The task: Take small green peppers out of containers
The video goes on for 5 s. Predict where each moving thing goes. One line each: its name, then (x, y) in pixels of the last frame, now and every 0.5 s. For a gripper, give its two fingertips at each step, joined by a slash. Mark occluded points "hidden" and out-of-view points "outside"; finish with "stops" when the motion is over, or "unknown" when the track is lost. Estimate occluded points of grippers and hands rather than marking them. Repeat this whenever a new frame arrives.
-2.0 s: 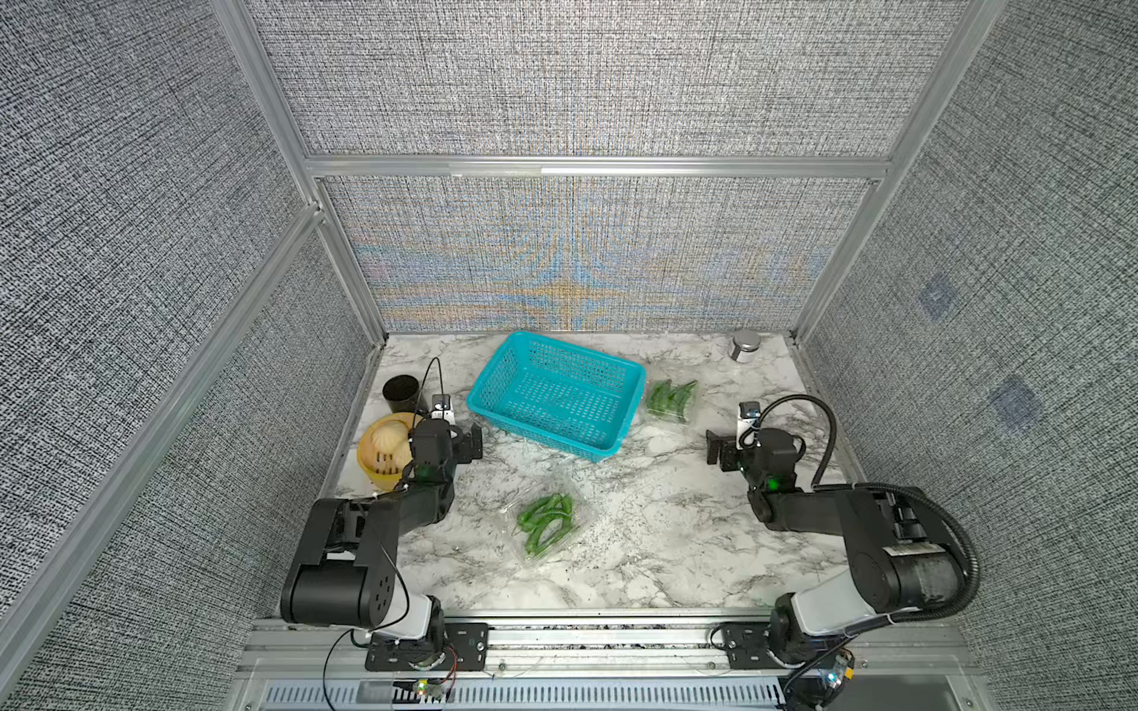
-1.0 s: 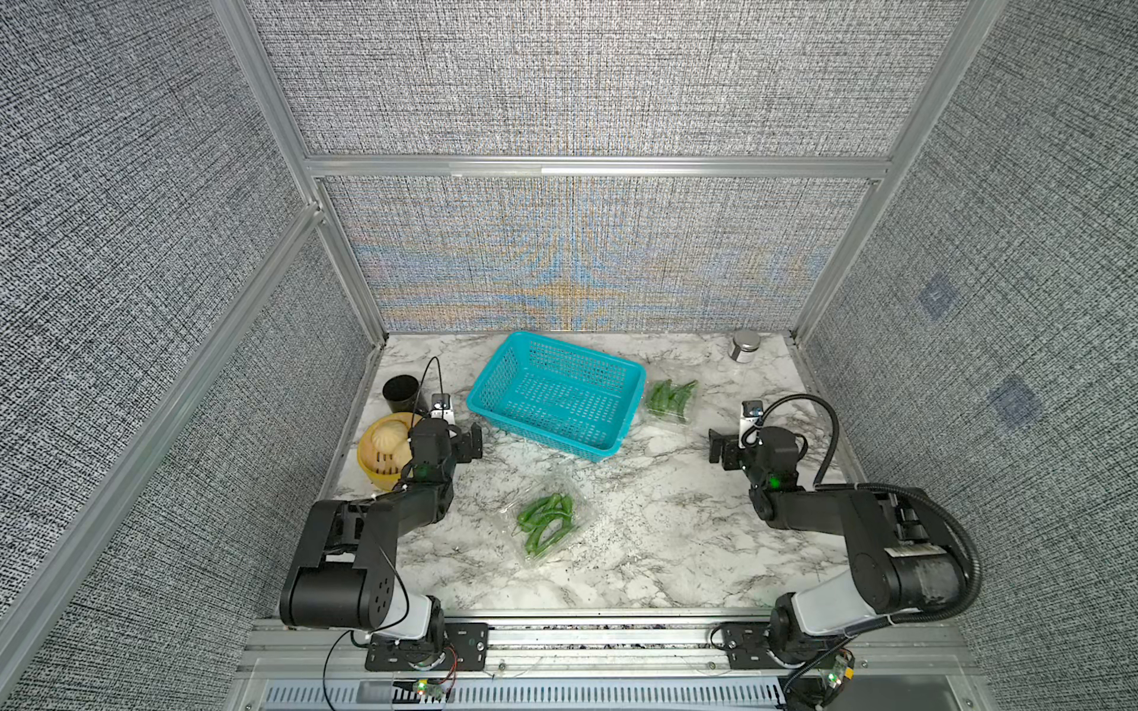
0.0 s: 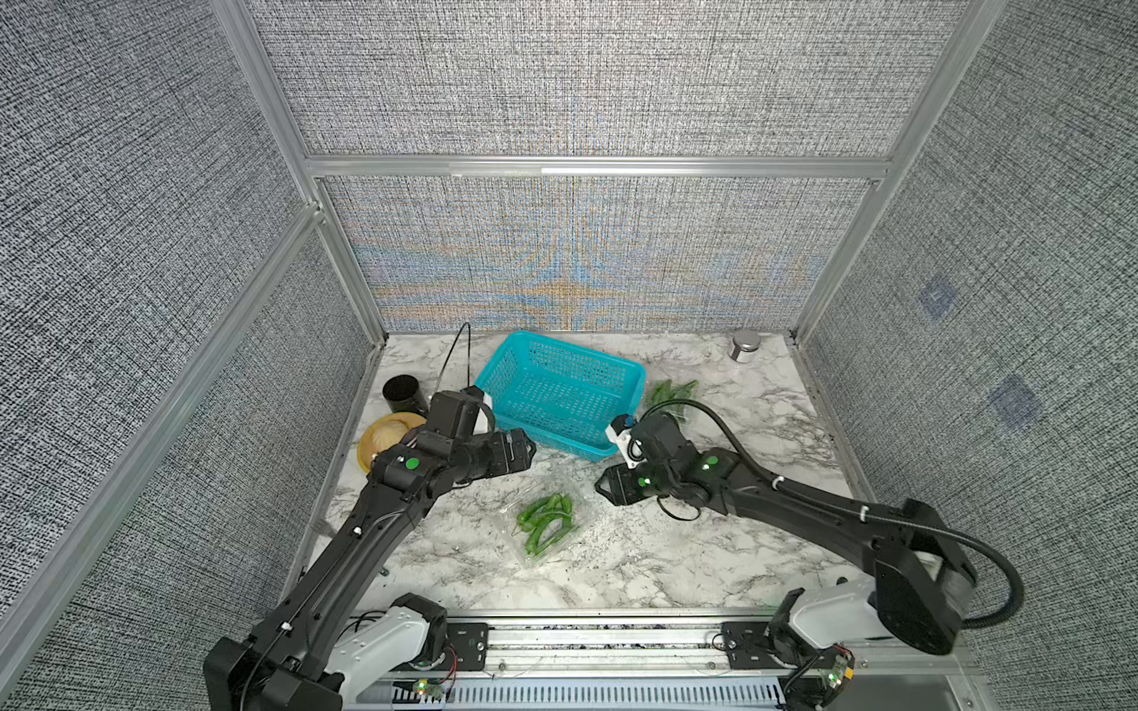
robot's left gripper: (491, 458)/(534, 448) (500, 484)/(541, 472) (494, 549)/(539, 530) (498, 524)/(543, 505) (528, 467)/(573, 465) (529, 488)/(565, 488) (524, 494)/(549, 493) stops
robot's right gripper: (596, 486)/(615, 480) (577, 435)/(597, 431) (588, 505)/(613, 497) (605, 545)/(627, 537) (587, 549)/(605, 543) (577, 540)/(590, 537) (584, 540)/(596, 538) (583, 531)/(594, 530) stops

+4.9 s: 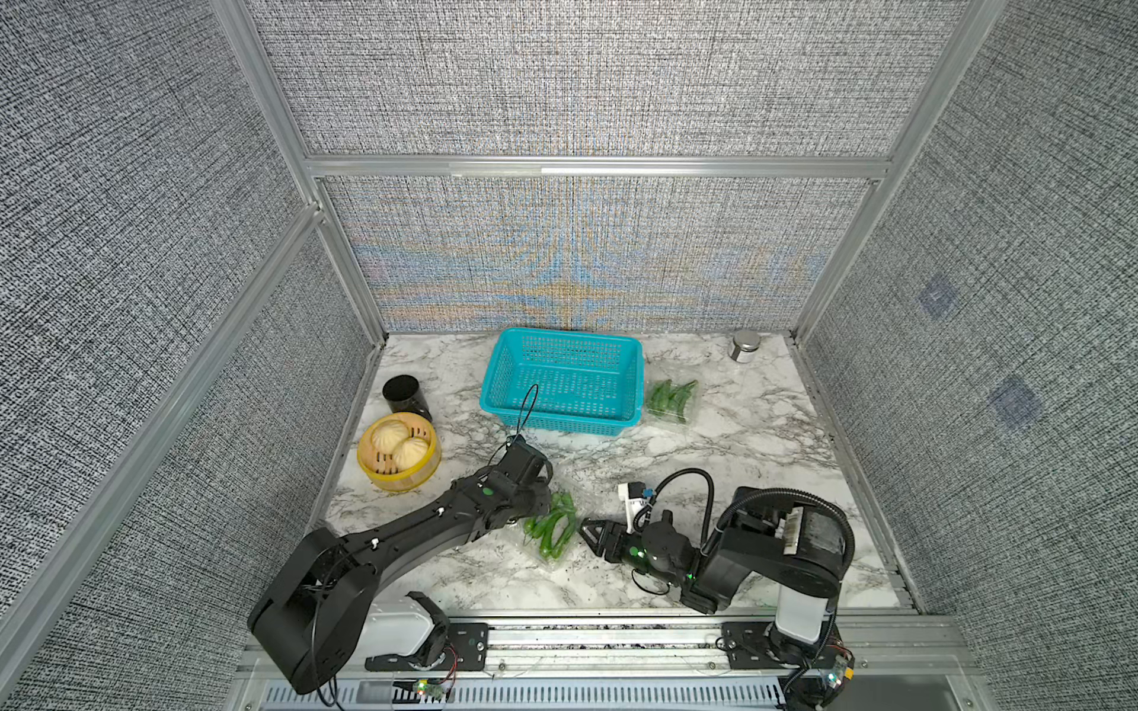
small green pepper: (539, 515) (539, 519) (538, 523) (533, 532) (526, 542) (529, 547) (542, 547) (546, 544) (549, 544) (553, 538) (555, 535)
small green pepper: (569, 514) (569, 515) (569, 520) (567, 530) (564, 539) (564, 541) (576, 537) (576, 531) (576, 530) stops
robot's left gripper: (530, 500)/(549, 497) (526, 504)/(554, 500) (530, 502)/(557, 499) (520, 499)/(561, 499) (513, 496)/(556, 496) (517, 499)/(562, 490) (528, 507)/(570, 492) (536, 514)/(576, 495) (542, 518)/(574, 504) (554, 509)/(567, 504) (523, 532)/(540, 526)
robot's right gripper: (578, 524)/(589, 526) (577, 520)/(583, 522) (572, 524)/(585, 527) (574, 522)/(581, 524) (571, 523)/(575, 523) (566, 516)/(566, 516) (577, 516)/(577, 516) (579, 510)/(579, 510) (582, 508)/(583, 508) (579, 507)/(579, 507) (591, 500)/(591, 500)

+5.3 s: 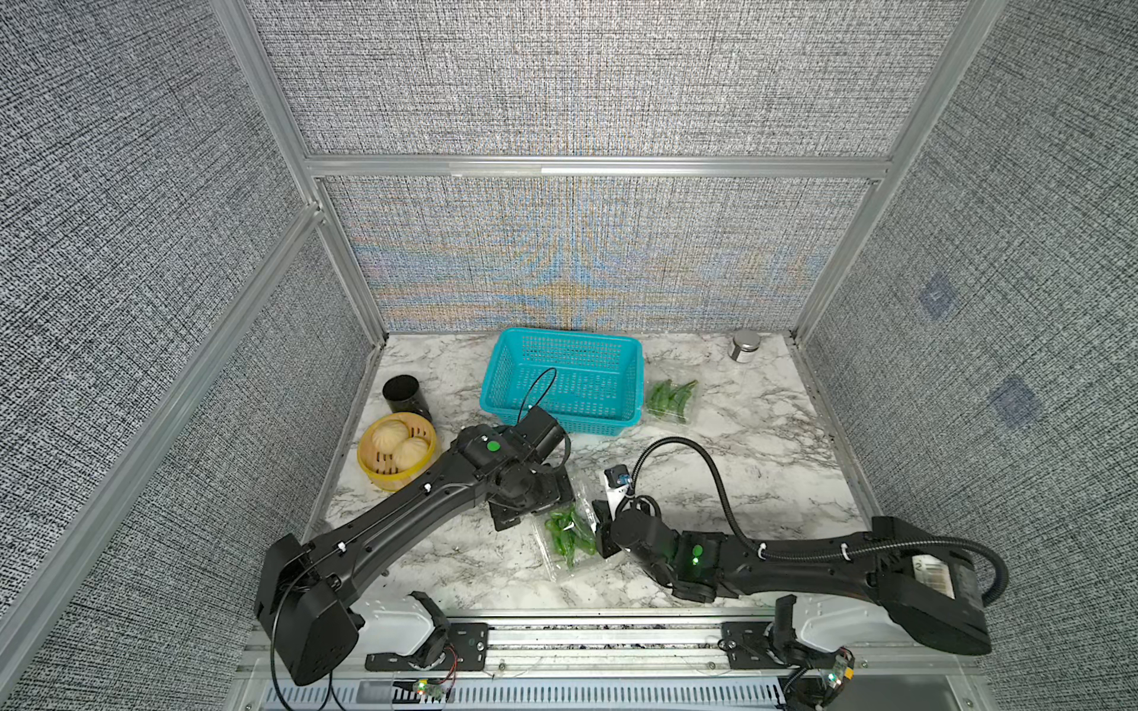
clear plastic container: (567, 533) (577, 531) (586, 532) (592, 531) (594, 528) (589, 537) (586, 537) (582, 537) (584, 536) (594, 535) (597, 535)
clear plastic lid: (567, 531) (577, 530) (586, 531) (592, 530) (594, 526) (589, 535) (586, 535) (580, 534) (574, 523) (553, 494) (529, 473)
small green pepper: (555, 535) (565, 530) (572, 529) (577, 528) (580, 526) (574, 535) (572, 536) (567, 538) (569, 538) (577, 537) (580, 537)
small green pepper: (564, 524) (572, 522) (580, 522) (586, 521) (589, 519) (583, 526) (581, 527) (576, 528) (578, 527) (587, 526) (590, 527)
small green pepper: (562, 533) (572, 529) (580, 529) (586, 528) (589, 526) (583, 535) (581, 536) (576, 536) (577, 534) (584, 528) (587, 528)
small green pepper: (576, 539) (587, 539) (595, 540) (601, 539) (605, 535) (597, 544) (595, 544) (590, 544) (593, 543) (602, 543) (605, 545)
small green pepper: (567, 542) (576, 542) (581, 542) (587, 540) (590, 537) (583, 546) (581, 546) (576, 546) (578, 546) (587, 547) (589, 547)
small green pepper: (581, 526) (591, 527) (599, 528) (605, 527) (608, 524) (601, 533) (599, 533) (595, 532) (598, 529) (608, 525) (610, 527)
robot's left gripper: (521, 520)/(567, 501) (542, 511)/(586, 490) (557, 508)/(600, 488) (577, 509)/(622, 496) (569, 510)/(612, 502) (568, 511)/(601, 508) (576, 509)/(590, 508) (580, 507)/(584, 507) (577, 500)/(580, 500) (512, 483)/(543, 479) (505, 473)/(550, 467)
robot's right gripper: (594, 503)/(595, 503) (598, 508)/(598, 508) (609, 502)/(609, 502) (613, 503)/(614, 503) (615, 499)/(615, 499) (608, 506)/(608, 506) (601, 508)/(601, 508) (601, 510)/(601, 510) (606, 517)/(606, 517) (615, 510)/(622, 509) (607, 514)/(636, 511)

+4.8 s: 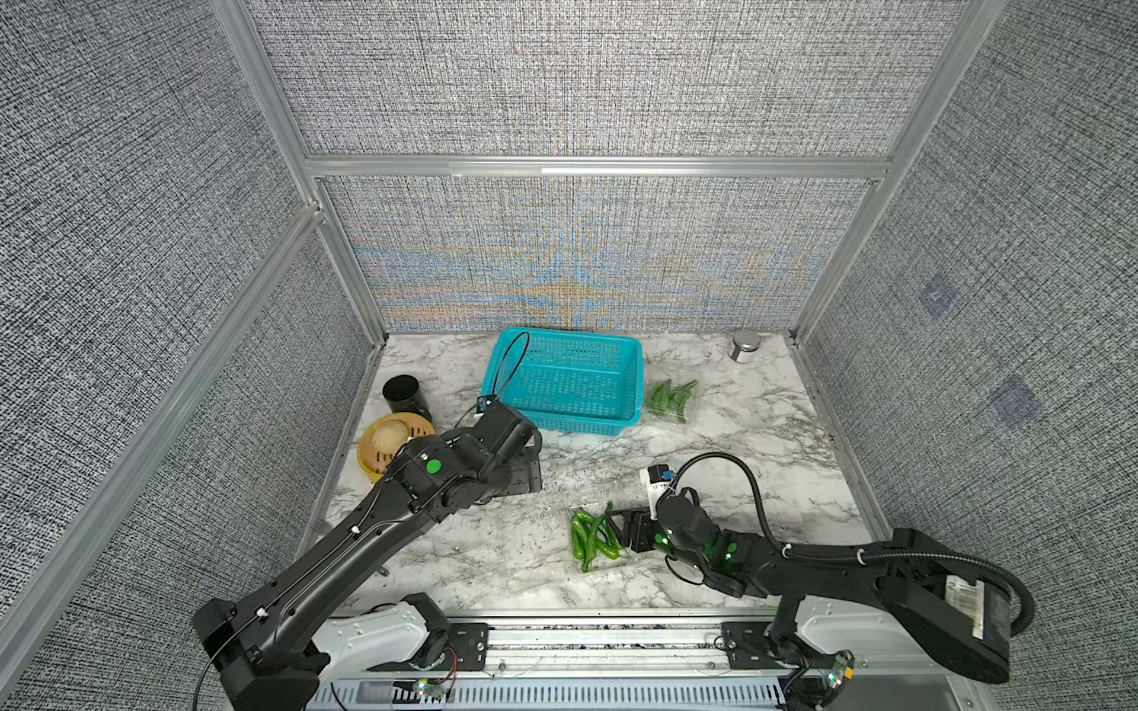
small green pepper: (580, 537) (580, 537) (581, 538) (584, 540) (586, 537) (586, 532) hidden hidden (553, 389) stops
small green pepper: (590, 526) (590, 528) (592, 529) (593, 533) (594, 533) (595, 529) hidden hidden (562, 387) (569, 400) (569, 400)
robot's left gripper: (489, 473)/(535, 467) (573, 496)/(607, 492) (595, 540)/(617, 538) (583, 538)/(605, 538) (584, 547)/(596, 547) (595, 530)/(597, 530) (595, 470)/(598, 470) (571, 382)/(574, 382) (561, 383)/(563, 383) (540, 401)/(577, 399) (550, 400)/(593, 398)
robot's right gripper: (607, 515)/(630, 513) (628, 504)/(658, 500) (647, 512)/(678, 509) (647, 519)/(678, 516) (645, 520)/(676, 517) (644, 521)/(675, 518) (644, 517)/(674, 515) (640, 518)/(671, 515) (637, 511)/(668, 508) stops

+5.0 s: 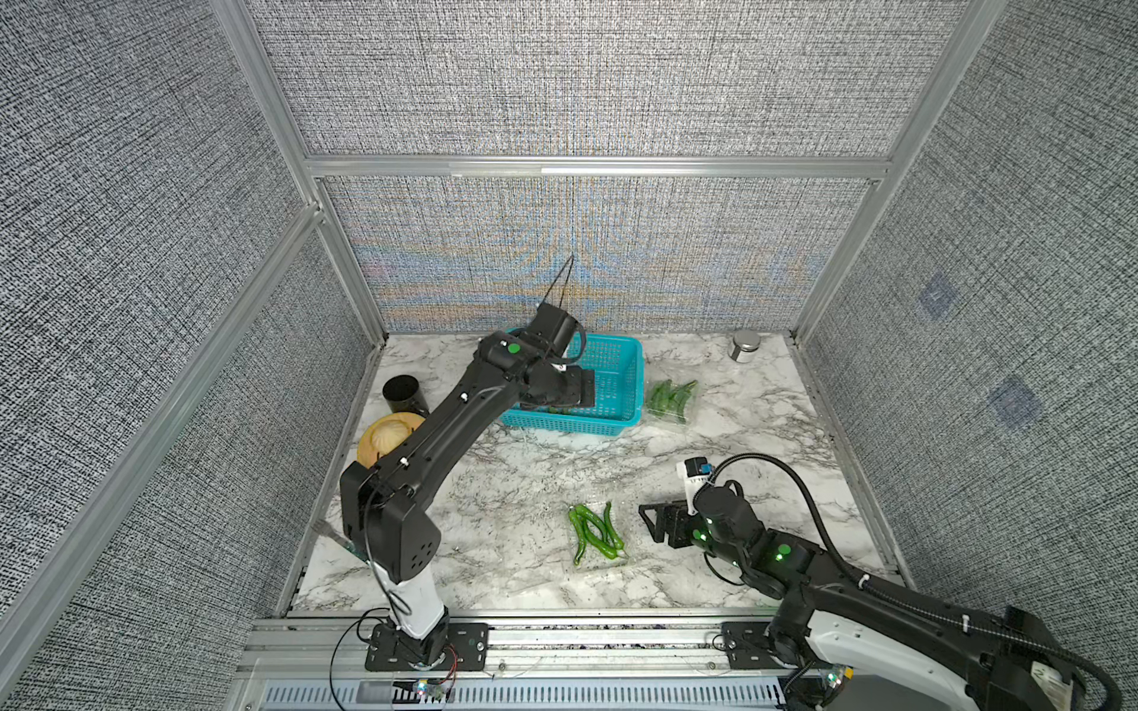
small green pepper: (585, 521) hidden hidden (596, 542) (600, 542) (596, 530) (594, 468) (576, 402) hidden hidden hidden
small green pepper: (601, 542) (601, 542) (602, 544) (605, 547) (612, 540) (614, 522) (619, 471) (591, 407) hidden hidden hidden
robot's left gripper: (550, 400)/(593, 398) (575, 526)/(612, 525) (587, 539)/(612, 538) (591, 543)/(602, 543) (600, 528)/(603, 528) (592, 526)/(595, 526) (592, 442)/(595, 442) (579, 370)/(581, 370) (555, 405)/(572, 401) (553, 396)/(594, 394) (581, 506)/(612, 515)

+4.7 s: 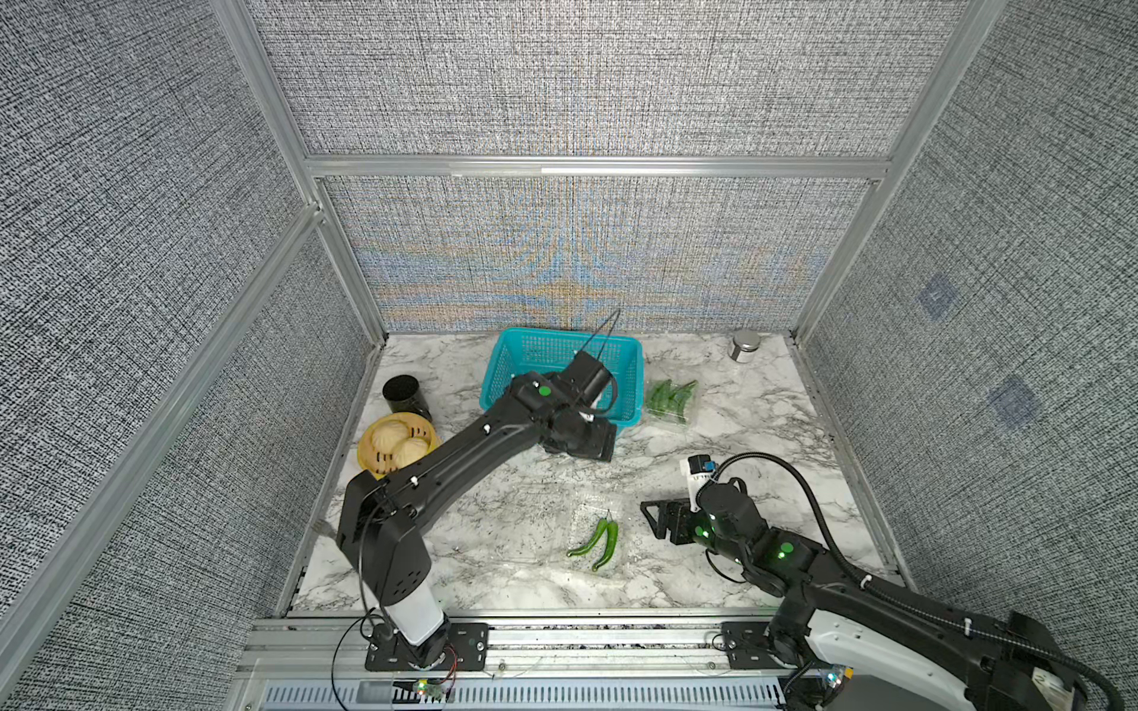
small green pepper: (589, 539) (589, 540) (590, 542) (584, 508) (574, 451) (566, 403) (570, 396) (573, 400) hidden (573, 400) (573, 400)
small green pepper: (608, 542) (609, 543) (610, 544) (601, 508) (587, 449) (576, 400) (579, 393) (583, 395) hidden (583, 395) (583, 395)
robot's left gripper: (574, 446)/(610, 451) (587, 523)/(616, 533) (589, 536)/(603, 540) (599, 524)/(602, 525) (596, 465)/(600, 466) (579, 380)/(582, 380) (575, 389)/(578, 389) (550, 369)/(591, 365) (553, 458)/(587, 460) (544, 532)/(575, 533) (541, 523)/(552, 524)
robot's right gripper: (642, 506)/(672, 503) (641, 510)/(671, 508) (641, 508)/(671, 507) (641, 509)/(671, 507) (643, 509)/(673, 508) (645, 509)/(674, 508) (647, 509)/(677, 508) (685, 434)/(719, 445) (691, 387)/(714, 402) (681, 389)/(696, 403) (681, 395)/(688, 402)

